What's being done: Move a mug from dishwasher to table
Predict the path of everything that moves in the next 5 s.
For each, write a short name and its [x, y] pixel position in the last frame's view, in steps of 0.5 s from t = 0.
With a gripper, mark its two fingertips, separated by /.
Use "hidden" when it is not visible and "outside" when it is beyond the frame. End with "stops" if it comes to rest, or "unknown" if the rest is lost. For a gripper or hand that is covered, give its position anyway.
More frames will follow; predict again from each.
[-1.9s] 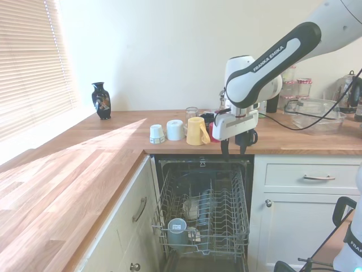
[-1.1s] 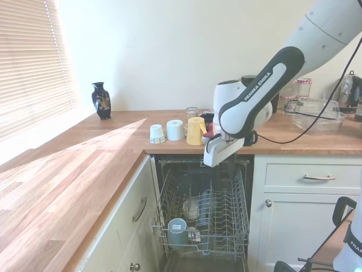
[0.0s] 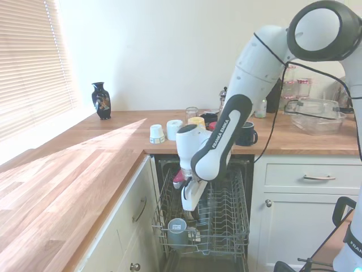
blue-grey mug: [178, 233] [178, 233] [178, 234] [177, 236] [177, 237] [177, 237] [176, 238] [175, 239] [175, 238] [176, 231] [177, 208]
gripper: [204, 205]/[197, 220] [200, 212]/[195, 227] [197, 218]/[192, 234] [198, 227]/[195, 243] [194, 223]/[191, 238] [190, 232]/[188, 247] [190, 232]/[187, 248] [189, 236]/[188, 246] [189, 238]/[188, 243] [190, 235]/[190, 237] [190, 214]/[189, 215]

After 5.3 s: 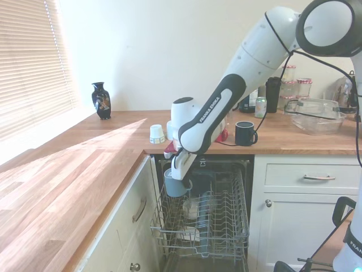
blue-grey mug: [176, 182] [192, 163] [208, 144] [234, 139] [255, 138] [262, 134] [266, 130] [267, 128] [270, 127] [267, 127] [265, 128]
gripper: [188, 186]/[187, 187] [198, 153]/[197, 154] [217, 145]/[216, 146] [243, 144]/[242, 144] [262, 145]/[261, 146] [271, 145]/[270, 145] [275, 143]/[274, 143] [276, 140]/[275, 140] [281, 138]/[280, 138] [275, 135]/[274, 135] [275, 135]/[274, 135]

